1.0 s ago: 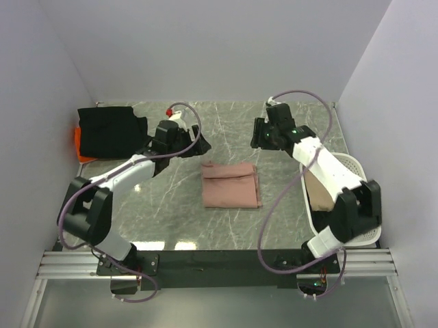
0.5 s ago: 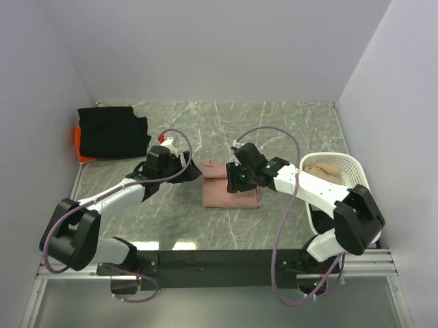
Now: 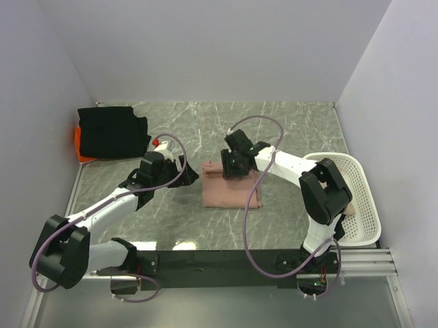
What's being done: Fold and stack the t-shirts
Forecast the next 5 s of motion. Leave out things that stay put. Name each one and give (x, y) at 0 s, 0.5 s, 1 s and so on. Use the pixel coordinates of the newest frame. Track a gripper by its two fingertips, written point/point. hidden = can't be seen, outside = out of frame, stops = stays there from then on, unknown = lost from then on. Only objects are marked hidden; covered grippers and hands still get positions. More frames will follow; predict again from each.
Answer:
folded pink t-shirt: (231, 185) (230, 182) (231, 182) (231, 181) (228, 179) (213, 166) (180, 144) (143, 129) (119, 124) (112, 126) (112, 127)
robot's left gripper: (181, 177)/(198, 176) (184, 184)/(200, 183) (195, 189)/(209, 185) (206, 184)/(219, 181) (216, 185)/(219, 185) (199, 163)/(200, 163) (167, 136)/(168, 136) (131, 117)/(132, 117) (102, 118)/(103, 118) (89, 134)/(100, 130) (80, 122)/(103, 113)
robot's right gripper: (224, 177)/(234, 176) (237, 161)/(246, 162) (244, 190)/(251, 191) (243, 189)/(249, 189) (244, 191)/(249, 191) (244, 159)/(255, 160) (253, 144)/(264, 145) stops

